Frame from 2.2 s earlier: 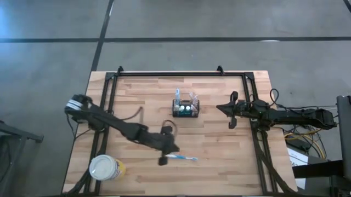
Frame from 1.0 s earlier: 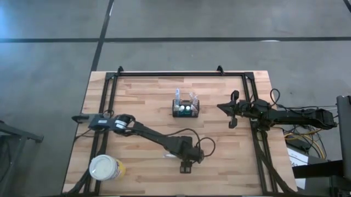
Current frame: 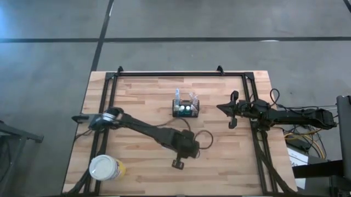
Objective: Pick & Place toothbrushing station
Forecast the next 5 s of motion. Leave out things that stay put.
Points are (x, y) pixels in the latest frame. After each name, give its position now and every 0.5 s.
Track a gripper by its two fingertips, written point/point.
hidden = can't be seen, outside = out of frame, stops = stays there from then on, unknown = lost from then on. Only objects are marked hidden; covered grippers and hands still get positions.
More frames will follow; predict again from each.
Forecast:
blue and white toothbrush: hidden (168, 131) (155, 124) (143, 116) (133, 110) (133, 107) (144, 100) (161, 98) (175, 97) (178, 97) (179, 100)
robot's left gripper: (189, 155)/(189, 155) (169, 133)/(169, 133) (140, 110)/(140, 110) (133, 108)/(133, 108) (133, 106)/(133, 106) (133, 102)/(133, 102) (144, 97)/(144, 97) (158, 88)/(158, 88) (174, 90)/(174, 90) (179, 90)/(179, 90) (181, 95)/(181, 95)

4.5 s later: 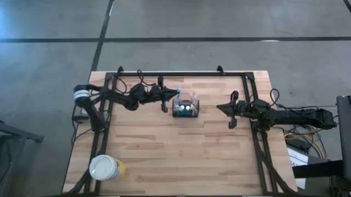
blue and white toothbrush: (178, 97) (179, 100) (179, 103) stops
robot's left gripper: (179, 90)/(179, 90) (181, 95)/(181, 95) (181, 97)/(181, 97) (178, 99)/(178, 99) (178, 98)/(178, 99) (177, 95)/(178, 100) (167, 95)/(167, 102) (147, 103)/(147, 103) (140, 108)/(140, 108) (136, 110)/(136, 110) (137, 111)/(137, 111)

